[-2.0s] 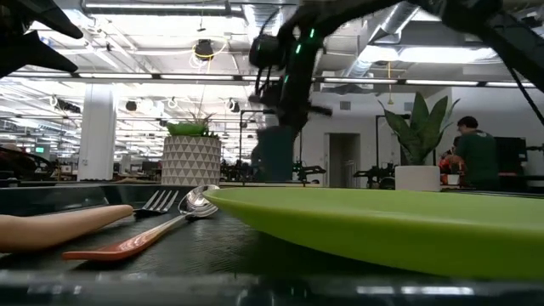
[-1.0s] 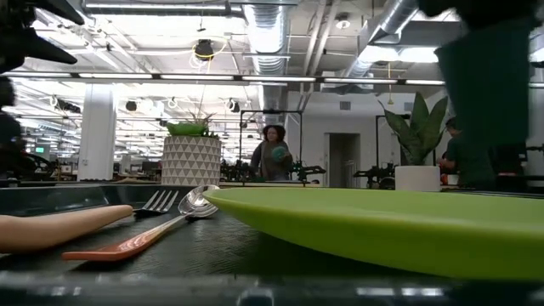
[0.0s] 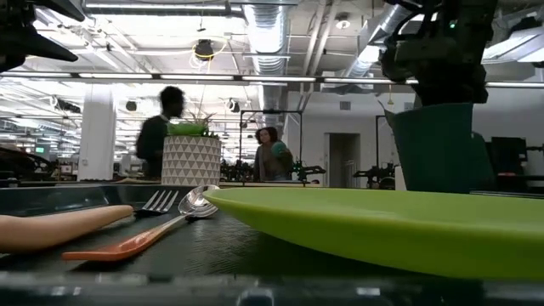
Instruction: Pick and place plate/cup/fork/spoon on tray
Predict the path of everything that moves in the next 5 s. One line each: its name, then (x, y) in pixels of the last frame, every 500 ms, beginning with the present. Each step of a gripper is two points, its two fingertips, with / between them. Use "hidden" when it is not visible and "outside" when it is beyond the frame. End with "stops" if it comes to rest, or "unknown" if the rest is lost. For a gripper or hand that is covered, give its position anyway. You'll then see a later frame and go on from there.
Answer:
dark teal cup: (435, 154) (445, 148) (455, 143) (448, 146) (438, 153) (437, 152) (438, 155) stops
robot's left gripper: (76, 57)/(83, 21) (76, 57)/(83, 21) (77, 57)/(83, 22) (84, 52)/(89, 17) (84, 51)/(90, 16) (85, 52)/(90, 17) (84, 51)/(90, 16) (84, 51)/(90, 16) (82, 53)/(88, 18) (60, 67)/(65, 33) outside
robot's right gripper: (427, 147)/(428, 148) (421, 151)/(421, 151) (439, 125)/(440, 125) (436, 116)/(436, 116) (432, 148)/(432, 148) (429, 147)/(432, 149) (430, 147)/(433, 149) (430, 146)/(439, 151) (413, 78)/(422, 90) outside outside

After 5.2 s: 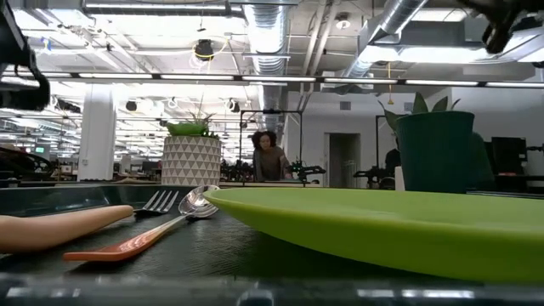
robot's left gripper: outside outside outside stops
robot's right gripper: outside (439, 47)/(431, 71) (434, 68)/(428, 83) (431, 83)/(426, 94) stops

